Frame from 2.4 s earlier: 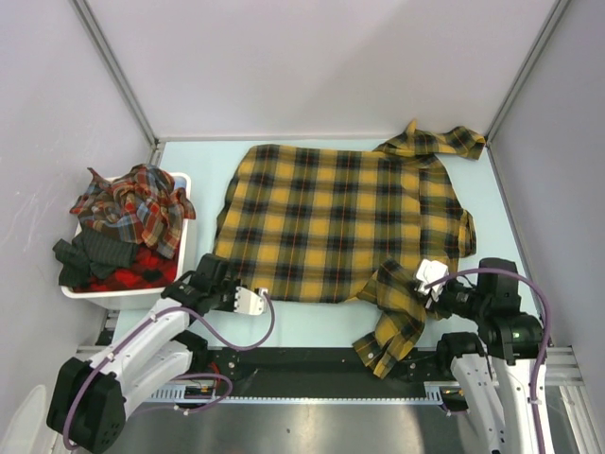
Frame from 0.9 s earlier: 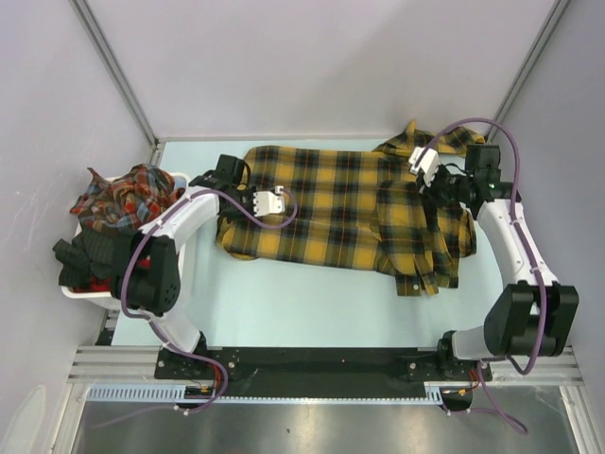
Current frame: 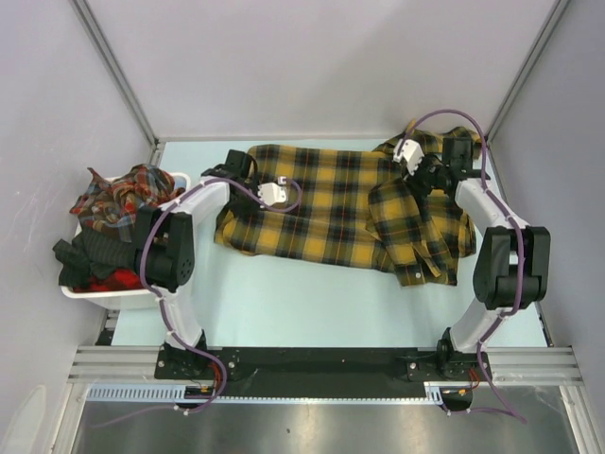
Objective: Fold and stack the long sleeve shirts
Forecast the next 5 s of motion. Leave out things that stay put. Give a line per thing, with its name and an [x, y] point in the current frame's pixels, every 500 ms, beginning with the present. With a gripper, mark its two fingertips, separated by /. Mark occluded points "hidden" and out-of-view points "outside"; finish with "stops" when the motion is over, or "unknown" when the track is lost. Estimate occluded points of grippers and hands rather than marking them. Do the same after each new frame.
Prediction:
robot's left gripper: [245, 209]/[246, 210] [226, 215]/[239, 229] [225, 247]/[238, 252] [224, 250]/[241, 254] [227, 250]/[242, 252] [232, 244]/[250, 245] [223, 241]/[226, 242] [210, 225]/[215, 230] [239, 228]/[250, 252] [239, 216]/[249, 234] [237, 217]/[247, 242]
robot's right gripper: [404, 184]/[406, 181] [418, 205]/[434, 182] [351, 269]/[356, 252] [335, 267]/[339, 256] [338, 247]/[338, 247] [337, 237]/[337, 237] [343, 227]/[343, 227] [344, 215]/[344, 215] stops

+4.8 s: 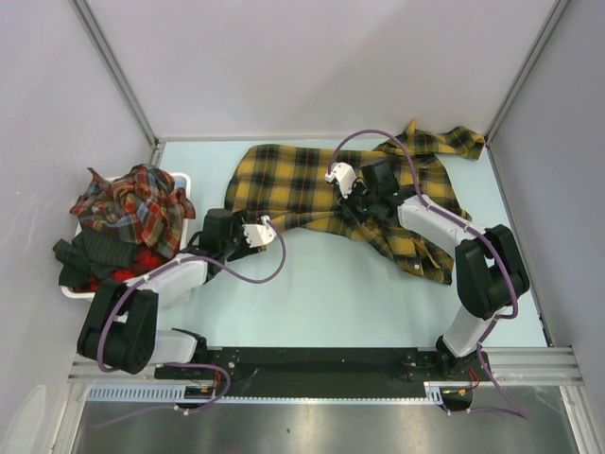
yellow plaid long sleeve shirt: [360, 195] [360, 195] [361, 194] [360, 197] [354, 204] [354, 204] [354, 204] [352, 207] [354, 216] stops
robot's left gripper: [231, 220]/[241, 242] [255, 224]/[262, 249] [230, 215]/[235, 231] [215, 212]/[215, 212] [215, 206]/[216, 228] [246, 233]/[248, 258] [247, 248]/[249, 272] [252, 255]/[252, 257] [264, 276]/[263, 284] [249, 230]/[257, 256] [252, 219]/[260, 240]
robot's right gripper: [345, 214]/[345, 214] [345, 214]/[345, 214] [350, 214]/[350, 214] [338, 232]/[338, 232] [378, 232]/[390, 216] [450, 235]/[461, 235] [446, 264]/[456, 267] [452, 264]/[452, 264] [470, 268]/[473, 268] [450, 219]/[469, 213] [408, 192]/[427, 183]

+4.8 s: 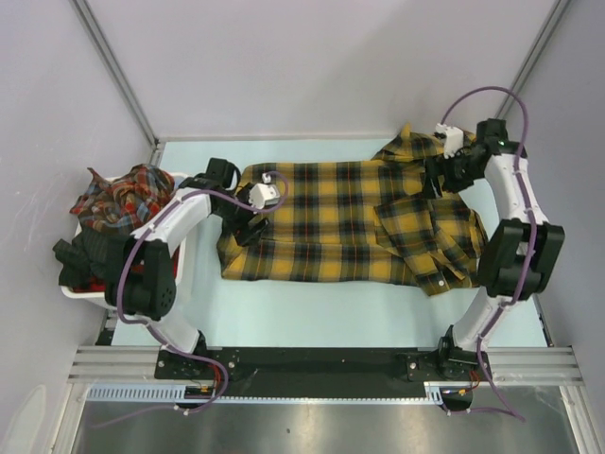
robot's left gripper: [250, 220]/[259, 243] [253, 225]/[259, 245] [255, 236]/[260, 250] [257, 243]/[257, 243] [253, 239]/[253, 239] [247, 219]/[258, 238] [265, 216]/[275, 235] [262, 223]/[274, 242] [254, 215]/[270, 238] [249, 216]/[266, 239] [248, 216]/[265, 238]
robot's right gripper: [421, 197]/[441, 189] [401, 199]/[418, 189] [406, 207]/[420, 196] [413, 195]/[413, 195] [407, 187]/[407, 187] [411, 195]/[425, 187] [427, 256]/[439, 253] [416, 262]/[426, 253] [410, 284]/[417, 276] [417, 277]/[419, 275] [408, 281]/[417, 271]

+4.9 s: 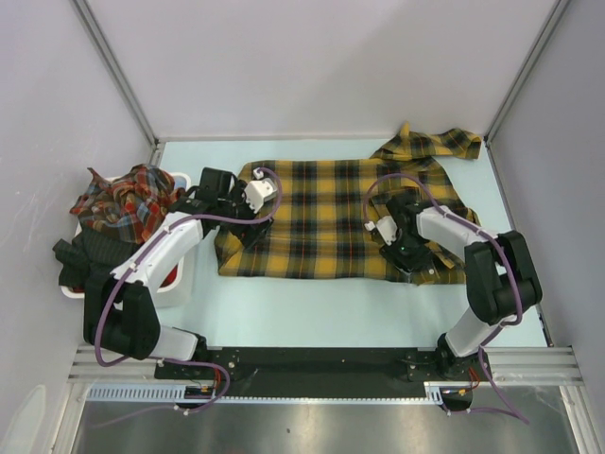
robot's left gripper: [248, 215]/[265, 238] [246, 215]/[263, 238] [245, 216]/[262, 239] [245, 216]/[263, 239] [245, 216]/[262, 239] [243, 216]/[261, 237] [237, 214]/[258, 228] [223, 227]/[245, 230] [223, 238]/[244, 237] [229, 229]/[250, 234] [257, 233]/[271, 251]
robot's right gripper: [407, 280]/[417, 271] [416, 279]/[417, 278] [415, 279]/[418, 277] [414, 282]/[421, 276] [420, 285]/[421, 283] [401, 264]/[401, 264] [347, 244]/[347, 244] [285, 245]/[285, 245] [254, 224]/[254, 224] [297, 202]/[304, 201] [409, 253]/[420, 249]

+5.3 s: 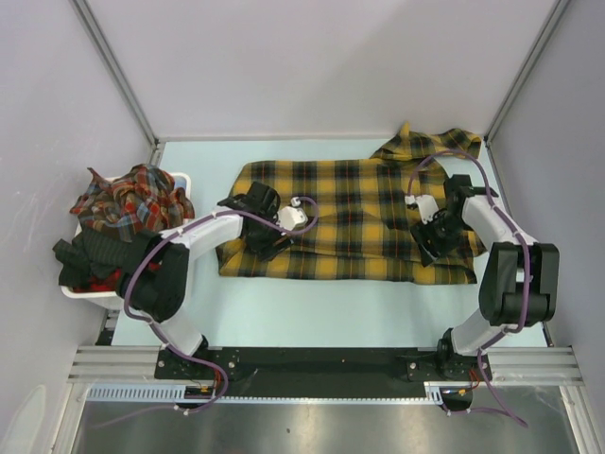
yellow plaid long sleeve shirt: [354, 215] [354, 215] [354, 215] [354, 215] [354, 215] [354, 215] [354, 217] [357, 238] [357, 242] stops
robot's left gripper: [262, 239]/[272, 258] [269, 250]/[270, 253] [277, 249]/[277, 249] [276, 251]/[276, 251] [271, 252]/[275, 260] [244, 271]/[247, 288] [244, 276]/[244, 276] [243, 305]/[243, 306] [256, 228]/[265, 246] [259, 190]/[272, 203] [256, 185]/[266, 198]
robot's right gripper: [424, 265]/[437, 256] [443, 253]/[444, 252] [444, 258]/[460, 244] [433, 257]/[436, 253] [442, 262]/[455, 248] [466, 268]/[483, 267] [468, 276]/[468, 276] [481, 304]/[482, 304] [476, 215]/[492, 214] [440, 179]/[457, 183] [438, 149]/[438, 149]

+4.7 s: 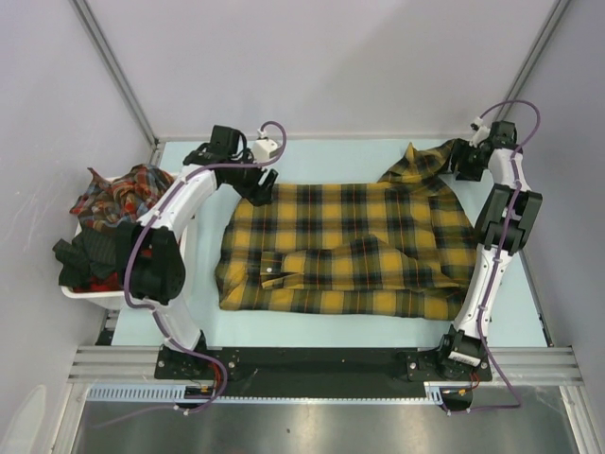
robot's left gripper: [257, 188]/[271, 201] [256, 183]/[265, 195] [264, 182]/[271, 195] [269, 190]/[269, 190] [268, 190]/[268, 190] [268, 188]/[268, 188] [266, 196]/[266, 196] [267, 195]/[267, 195] [267, 195]/[267, 195] [267, 194]/[267, 194] [264, 190]/[264, 190]
robot's right gripper: [440, 173]/[456, 178] [427, 140]/[427, 140] [393, 138]/[401, 135] [442, 163]/[462, 165] [441, 162]/[459, 171] [423, 133]/[423, 133] [339, 144]/[357, 134] [423, 142]/[441, 137] [401, 168]/[415, 163] [408, 164]/[424, 159] [419, 163]/[419, 163]

